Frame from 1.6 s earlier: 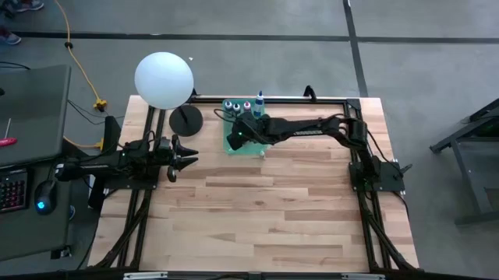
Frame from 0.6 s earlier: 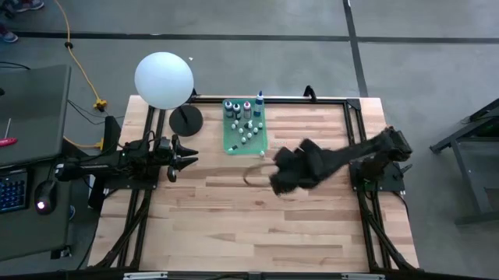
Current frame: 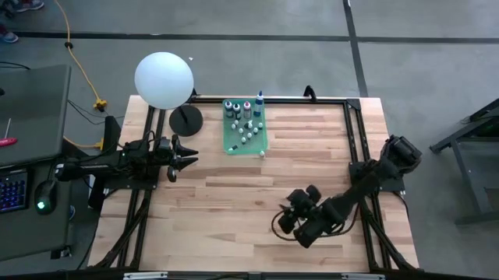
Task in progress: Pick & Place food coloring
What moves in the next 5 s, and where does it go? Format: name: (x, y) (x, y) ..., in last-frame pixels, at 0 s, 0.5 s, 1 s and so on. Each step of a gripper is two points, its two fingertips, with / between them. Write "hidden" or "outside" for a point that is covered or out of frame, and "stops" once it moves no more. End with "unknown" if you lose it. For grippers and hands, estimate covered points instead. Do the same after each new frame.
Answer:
robot's right gripper: (281, 203)/(287, 197) (275, 182)/(281, 176) (258, 174)/(264, 168) (254, 169)/(261, 165) (256, 160)/(264, 157) (257, 156)/(264, 153) (257, 155)/(265, 152) (257, 152)/(264, 150) (258, 153)/(261, 151) (254, 154)/(257, 153) (251, 153)/(254, 152)

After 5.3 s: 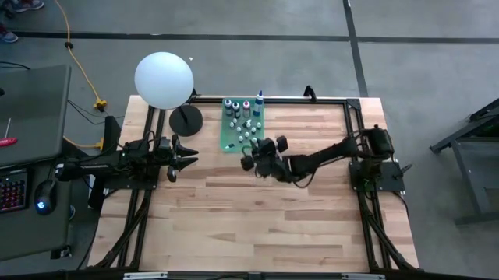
small red food coloring bottle: (255, 143) (258, 128) (258, 128) hidden hidden hidden hidden hidden (255, 144) stops
robot's right gripper: (251, 140)/(254, 139) (251, 128)/(254, 127) (249, 131)/(252, 130) (246, 132)/(248, 131) (247, 134)/(251, 133) (246, 134)/(250, 133) (245, 134)/(250, 132) (240, 126)/(243, 123) (264, 130)/(264, 130) (307, 130)/(307, 130) (322, 145)/(322, 145)

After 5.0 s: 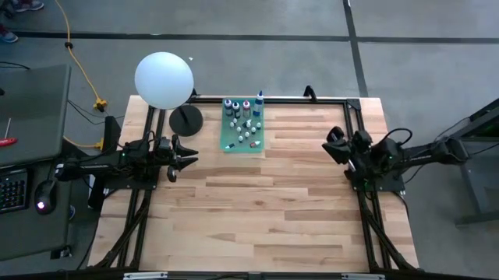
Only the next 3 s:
robot's right gripper: (322, 145)/(322, 145) (321, 147)/(321, 147) (312, 153)/(312, 153) (309, 162)/(309, 162) stops

